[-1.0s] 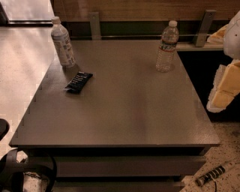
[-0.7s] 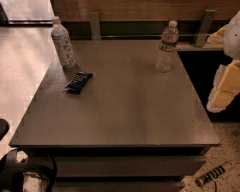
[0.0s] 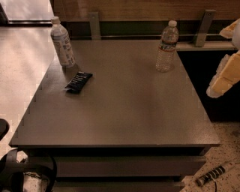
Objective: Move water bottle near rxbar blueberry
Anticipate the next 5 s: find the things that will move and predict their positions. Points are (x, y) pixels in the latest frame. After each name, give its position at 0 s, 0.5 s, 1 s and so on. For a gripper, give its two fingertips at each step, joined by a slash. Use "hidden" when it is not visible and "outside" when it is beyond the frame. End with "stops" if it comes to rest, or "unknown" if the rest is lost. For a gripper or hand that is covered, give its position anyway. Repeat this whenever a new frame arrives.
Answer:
clear plastic water bottle: (167, 47) (167, 47) (167, 47) (167, 47) (167, 47) (167, 47) (167, 47) (166, 47) (163, 48) (162, 48) (162, 43)
robot gripper: (211, 94)/(221, 33) (194, 67)/(222, 20) (181, 53)/(212, 15) (174, 51)/(204, 19) (169, 54)/(196, 29) (164, 57)/(188, 38) (159, 59)/(180, 42) (156, 57)/(173, 43) (155, 52)/(164, 45) (154, 51)/(162, 45) (155, 46)/(163, 40)

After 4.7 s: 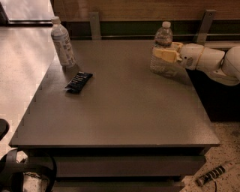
clear plastic water bottle: (162, 48) (163, 40) (164, 32) (160, 28) (144, 35) (121, 43) (110, 49) (105, 54) (96, 63) (90, 66) (89, 67)
robot gripper: (154, 51)/(162, 45) (155, 44)/(164, 37) (156, 36)/(165, 29) (152, 32)/(162, 25) (134, 39)/(144, 31) (112, 49)/(121, 40) (102, 55)/(110, 45) (97, 60)/(104, 50) (87, 68)/(95, 58) (81, 71)/(89, 61) (80, 72)/(88, 62)

